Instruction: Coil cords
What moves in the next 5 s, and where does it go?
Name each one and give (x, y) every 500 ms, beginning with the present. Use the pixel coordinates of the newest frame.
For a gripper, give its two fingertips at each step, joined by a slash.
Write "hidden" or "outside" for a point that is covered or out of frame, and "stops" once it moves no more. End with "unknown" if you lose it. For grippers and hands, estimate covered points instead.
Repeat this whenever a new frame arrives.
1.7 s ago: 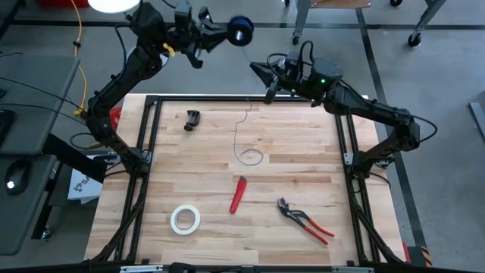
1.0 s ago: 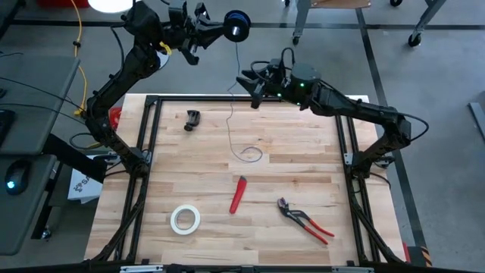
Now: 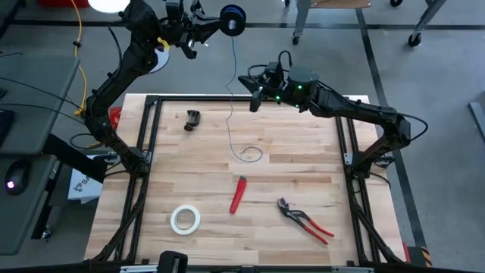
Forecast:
black spool of blue wire: (233, 20) (236, 25) (238, 29) (232, 36) (230, 45) (245, 60) (261, 75) (264, 74) (248, 49) (233, 23) (235, 22)
thin blue wire: (231, 118) (232, 120) (233, 121) (239, 120) (244, 119) (244, 121) (245, 123) (243, 117) (239, 100) (234, 82) (233, 89)
robot's left gripper: (226, 22)/(226, 22) (228, 25)/(228, 25) (233, 29)/(233, 29) (232, 26)/(232, 26) (219, 47)/(219, 47) (233, 82)/(233, 82) (259, 90)/(259, 90) (263, 68)/(263, 68) (244, 34)/(244, 34) (225, 20)/(225, 20) (225, 21)/(224, 21)
robot's right gripper: (239, 77)/(239, 77) (239, 79)/(242, 75) (238, 81)/(243, 74) (240, 84)/(240, 84) (260, 79)/(260, 79) (261, 72)/(261, 72) (258, 74)/(258, 74) (257, 74)/(257, 74) (242, 83)/(243, 80) (235, 88)/(239, 82) (238, 79)/(243, 72)

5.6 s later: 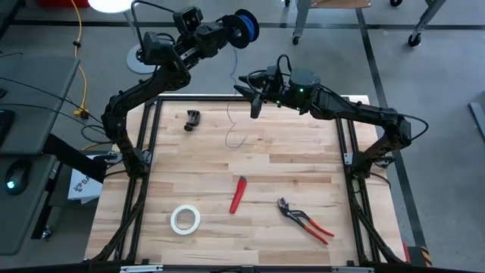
black spool of blue wire: (242, 29) (246, 32) (245, 31) (244, 29) (243, 28) (244, 34) (245, 40) (248, 59) (252, 85) (256, 112) (258, 122)
thin blue wire: (231, 105) (238, 105) (238, 105) (237, 104) (242, 103) (252, 100) (263, 97) (268, 98) (270, 100) (272, 102) (271, 90)
robot's left gripper: (231, 28)/(231, 28) (234, 30)/(234, 30) (233, 30)/(233, 30) (233, 27)/(233, 27) (230, 22)/(230, 23) (245, 36)/(245, 36) (242, 49)/(242, 49) (238, 32)/(238, 32) (239, 72)/(239, 72) (251, 107)/(251, 107) (256, 112)/(256, 112)
robot's right gripper: (235, 85)/(239, 78) (231, 92)/(234, 86) (235, 88)/(236, 85) (235, 87)/(237, 84) (240, 86)/(240, 86) (260, 83)/(260, 83) (274, 74)/(274, 74) (273, 78)/(273, 78) (276, 77)/(276, 77) (278, 70)/(278, 70) (278, 54)/(278, 54)

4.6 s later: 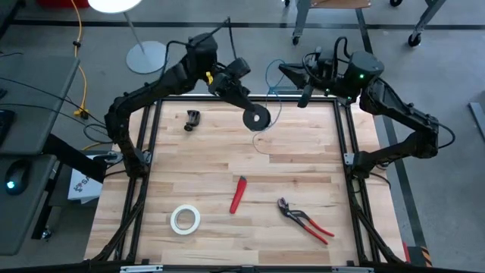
black spool of blue wire: (257, 118) (258, 123) (254, 111) (245, 70) (249, 41) (251, 19) (233, 11) (230, 70) (254, 93) (267, 78) (265, 50)
thin blue wire: (273, 102) (271, 87) (259, 88) (248, 109) (244, 102) (245, 97) (261, 87) (266, 108) (258, 108) (251, 109) (249, 104)
robot's left gripper: (253, 109)/(253, 109) (255, 113)/(255, 113) (249, 107)/(249, 107) (236, 65)/(236, 65) (246, 31)/(246, 31) (242, 17)/(242, 17) (225, 6)/(225, 6) (226, 63)/(226, 63) (249, 90)/(249, 90) (264, 73)/(264, 73) (254, 37)/(254, 37)
robot's right gripper: (279, 67)/(279, 67) (274, 52)/(274, 52) (254, 60)/(254, 60) (247, 66)/(247, 66) (244, 69)/(244, 69) (247, 74)/(247, 74) (262, 80)/(262, 80) (270, 79)/(270, 79) (267, 71)/(267, 71) (257, 66)/(257, 66) (251, 67)/(251, 67)

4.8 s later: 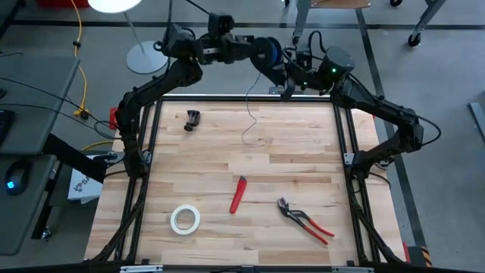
black spool of blue wire: (267, 54) (262, 45) (257, 36) (254, 31) (254, 32) (254, 31) (252, 33) (249, 43) (247, 54) (249, 75) (255, 63)
thin blue wire: (249, 105) (249, 103) (249, 102) (245, 102) (241, 101) (245, 100) (251, 101) (265, 99) (272, 99) (254, 108) (231, 118)
robot's left gripper: (256, 48)/(256, 48) (248, 26)/(248, 26) (243, 25)/(243, 25) (243, 27)/(243, 27) (243, 28)/(242, 28) (243, 28)/(243, 28) (238, 20)/(238, 20) (237, 14)/(237, 14) (241, 49)/(241, 49) (244, 69)/(244, 69) (248, 59)/(248, 59)
robot's right gripper: (255, 65)/(255, 65) (246, 68)/(246, 68) (243, 70)/(245, 67) (242, 75)/(244, 71) (242, 89)/(243, 85) (239, 90)/(240, 87) (249, 91)/(249, 91) (266, 99)/(266, 99) (282, 85)/(282, 85) (291, 78)/(291, 78) (275, 84)/(276, 83)

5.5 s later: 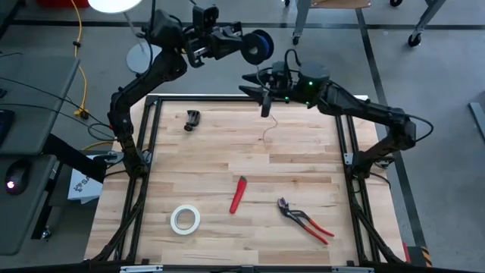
black spool of blue wire: (257, 47) (254, 41) (248, 35) (244, 51) (246, 76) (254, 67) (261, 58) (264, 33) hidden hidden (239, 2)
thin blue wire: (267, 106) (250, 106) (252, 103) (263, 106) (263, 103) (265, 103) (267, 103) (262, 92) (237, 93) (209, 54) (234, 62)
robot's left gripper: (247, 43)/(247, 43) (245, 39)/(245, 39) (238, 30)/(238, 30) (238, 44)/(238, 44) (241, 77)/(241, 77) (255, 92)/(255, 92) (260, 67)/(260, 67) (255, 35)/(255, 35) outside outside outside
robot's right gripper: (240, 86)/(243, 77) (245, 84)/(245, 84) (254, 91)/(254, 91) (270, 81)/(270, 81) (271, 78)/(271, 78) (270, 72)/(270, 71) (256, 73)/(258, 67) (248, 74)/(249, 70) (245, 73)/(246, 70) (253, 70)/(253, 67) (247, 72)/(249, 67)

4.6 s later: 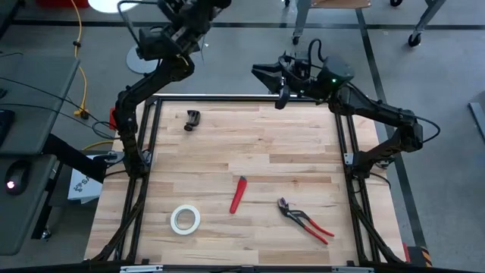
black spool of blue wire: hidden (240, 3) (251, 17) (257, 24) (259, 27) (260, 30) (259, 30) (258, 26) (257, 23) (255, 19) (255, 31)
thin blue wire: (203, 44) (238, 66) (233, 74) (240, 82) (245, 88) (248, 81) (247, 85) (248, 86) (253, 84) (259, 82) (263, 85)
robot's left gripper: outside (226, 0)/(226, 0) (239, 18)/(239, 18) (248, 24)/(248, 24) (248, 26)/(248, 26) (248, 28)/(248, 28) (247, 28)/(247, 28) (246, 24)/(246, 24) outside (242, 1)/(242, 1) (242, 24)/(242, 24)
robot's right gripper: (253, 69)/(253, 66) (243, 75)/(245, 68) (241, 69)/(243, 61) (241, 71)/(243, 63) (241, 69)/(242, 66) (241, 72)/(242, 67) (248, 66)/(250, 60) (249, 65)/(249, 64) (254, 72)/(254, 72) (256, 79)/(256, 79) (265, 80)/(265, 80)

